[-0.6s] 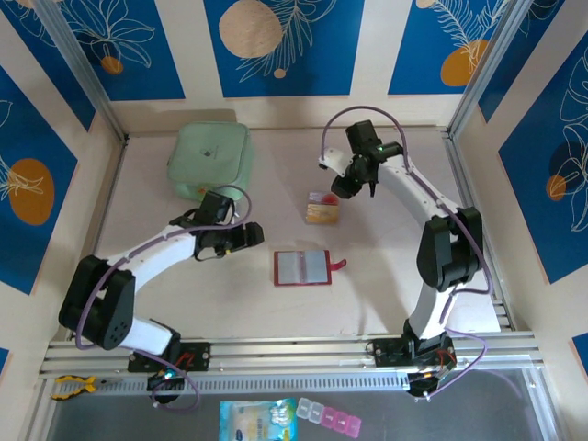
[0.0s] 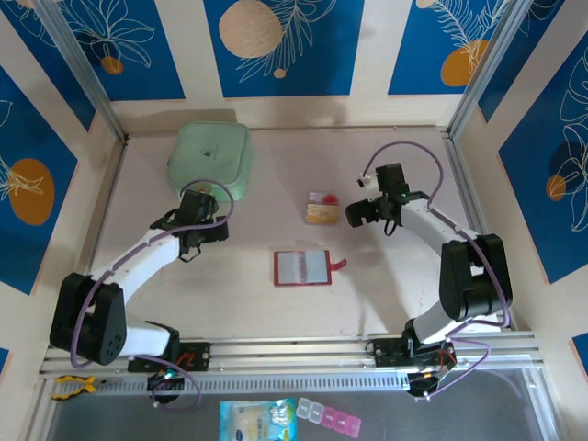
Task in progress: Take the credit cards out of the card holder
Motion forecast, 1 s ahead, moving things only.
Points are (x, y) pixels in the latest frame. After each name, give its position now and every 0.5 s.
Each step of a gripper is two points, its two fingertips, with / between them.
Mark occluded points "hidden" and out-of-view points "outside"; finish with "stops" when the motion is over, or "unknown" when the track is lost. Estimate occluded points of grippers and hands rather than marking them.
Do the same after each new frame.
robot's left gripper: (184, 230)/(216, 226) (152, 222)/(185, 217) (153, 216)/(185, 211)
robot's right gripper: (364, 207)/(394, 198) (380, 209)/(411, 211) (383, 198)/(413, 201)

